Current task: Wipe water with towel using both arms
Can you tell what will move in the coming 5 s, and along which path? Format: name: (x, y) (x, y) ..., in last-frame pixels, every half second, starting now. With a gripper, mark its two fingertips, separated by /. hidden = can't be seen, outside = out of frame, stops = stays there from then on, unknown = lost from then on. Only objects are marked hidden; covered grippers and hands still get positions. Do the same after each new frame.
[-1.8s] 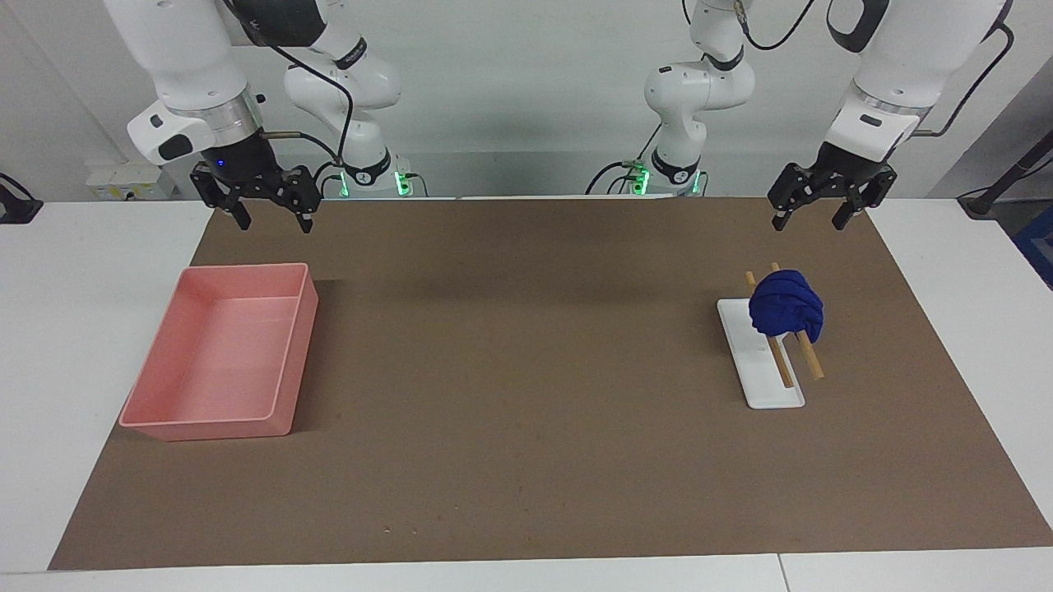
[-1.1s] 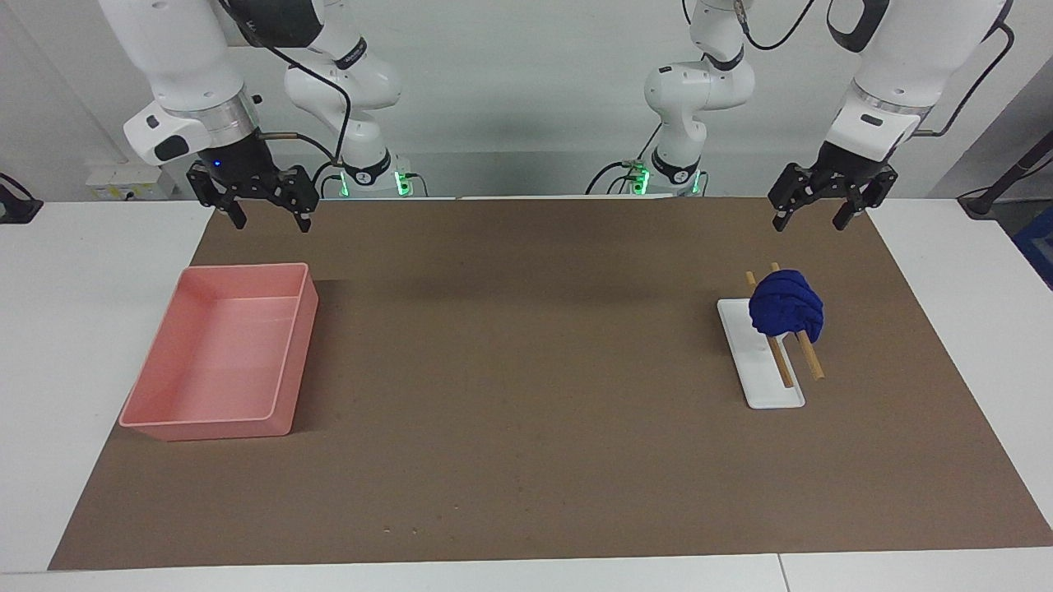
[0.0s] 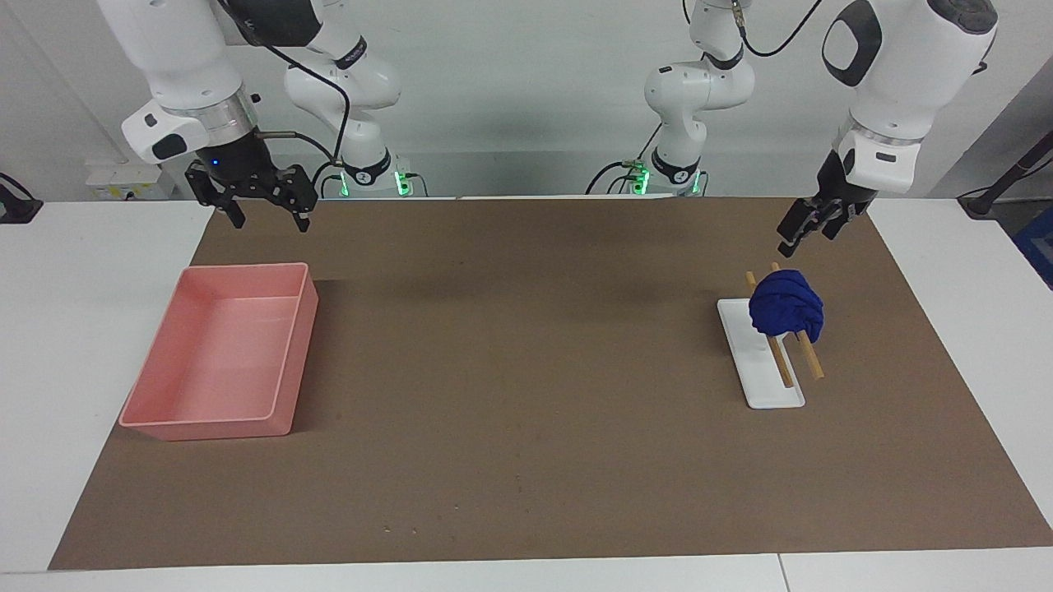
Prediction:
blue towel: (786, 304) (786, 304) (786, 304) (785, 305) (789, 294) (773, 279) (626, 238) (519, 216) (477, 206) (469, 201) (465, 203)
robot's left gripper: (785, 262)/(822, 242) (814, 292)/(828, 261) (799, 309)/(802, 275) (793, 314)/(793, 285) (801, 287)/(801, 280) (764, 256)/(764, 249) (628, 235)/(628, 228) (522, 211)/(521, 204) (484, 198)/(481, 192) (478, 194)/(474, 189) (468, 193)/(464, 188)
robot's right gripper: (244, 225)/(305, 229) (247, 233)/(308, 237) (246, 232)/(307, 236) (245, 230)/(306, 234) (246, 229)/(307, 235) (269, 227)/(323, 237) (346, 216)/(384, 234) (404, 202)/(423, 231) (425, 191)/(440, 226) (433, 191)/(448, 226) (449, 197)/(458, 223)

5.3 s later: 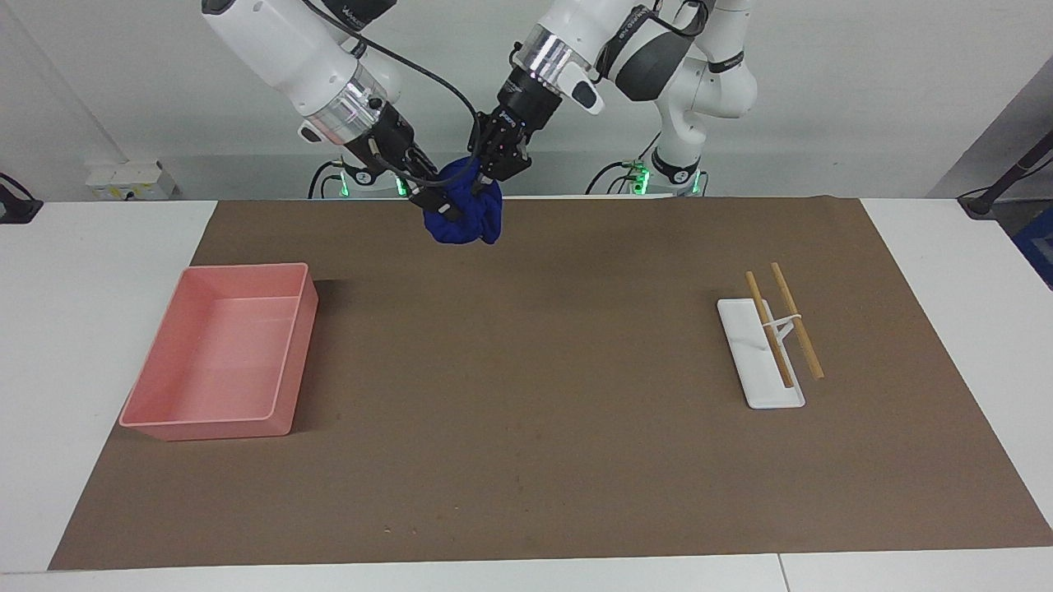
blue towel: (462, 204) (465, 212) (465, 248) (463, 300) (470, 394) (476, 422) (482, 419) (490, 400) (496, 374) (503, 334) (514, 304)
robot's left gripper: (470, 194)/(466, 188) (476, 202)/(466, 188) (527, 225)/(500, 192) (620, 256)/(599, 221) (685, 270)/(670, 235) (721, 269)/(721, 239) (747, 271)/(755, 243) (778, 255)/(815, 240) (786, 235)/(839, 233) stops
robot's right gripper: (453, 206)/(457, 218) (458, 217)/(464, 224) (457, 229)/(462, 236) (454, 297)/(456, 305) (461, 396)/(462, 405) (466, 422)/(465, 433) (466, 421)/(465, 431) (481, 402)/(481, 412) (482, 369)/(482, 378) (487, 323)/(488, 331) (499, 293)/(502, 300)

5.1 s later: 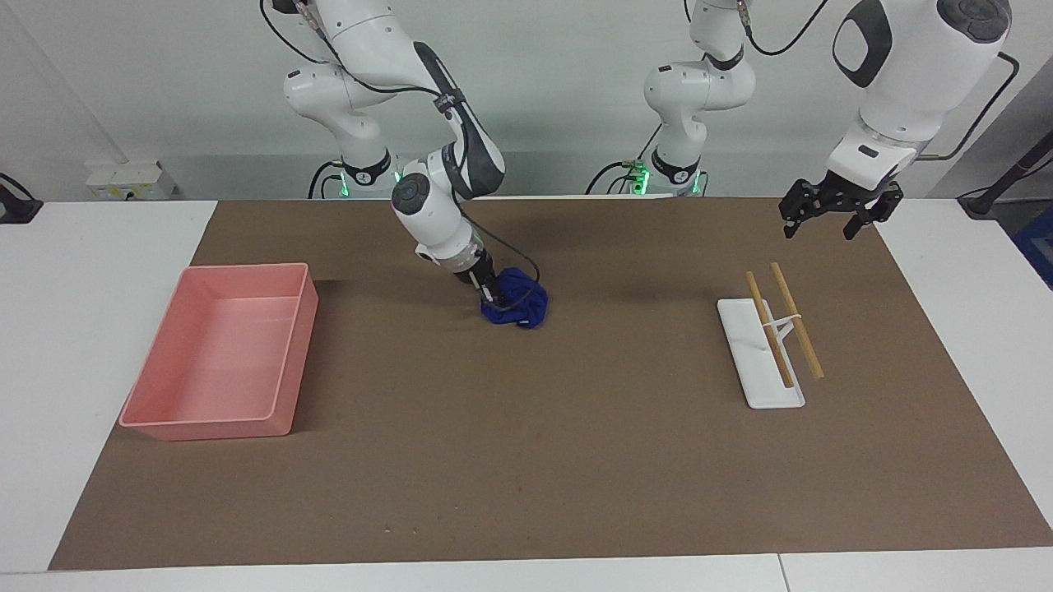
blue towel: (515, 299) (512, 280) (478, 291) (448, 294) (333, 272) (265, 281) (231, 313) (239, 329) stops
robot's right gripper: (499, 289)/(502, 296) (492, 271)/(496, 278) (450, 293)/(454, 300) (440, 291)/(443, 299) (325, 259)/(325, 268) (239, 279)/(241, 287) (220, 319)/(224, 325) (221, 321)/(234, 333) (207, 287)/(248, 305) (255, 239)/(310, 249) (239, 212)/(298, 222)

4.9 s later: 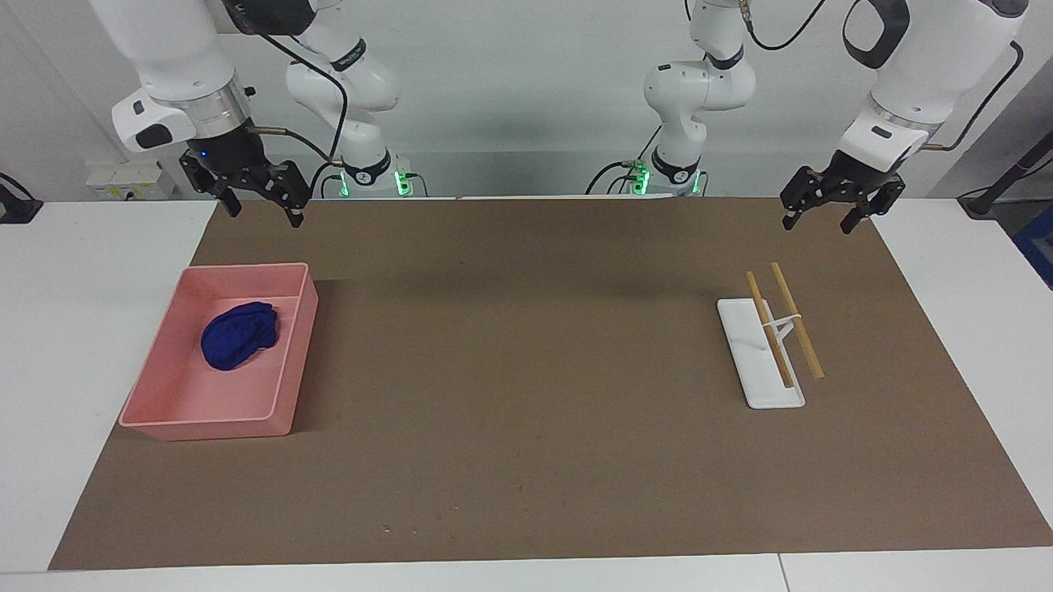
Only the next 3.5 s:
robot's left gripper: (791, 226)/(845, 228) (792, 225)/(846, 228) (793, 224)/(847, 227) (796, 222)/(851, 225) (799, 221)/(854, 223) (800, 221)/(855, 223) (808, 219)/(865, 220) (808, 218)/(866, 220)
robot's right gripper: (238, 211)/(297, 221) (243, 217)/(302, 225) (262, 214)/(322, 221) stops

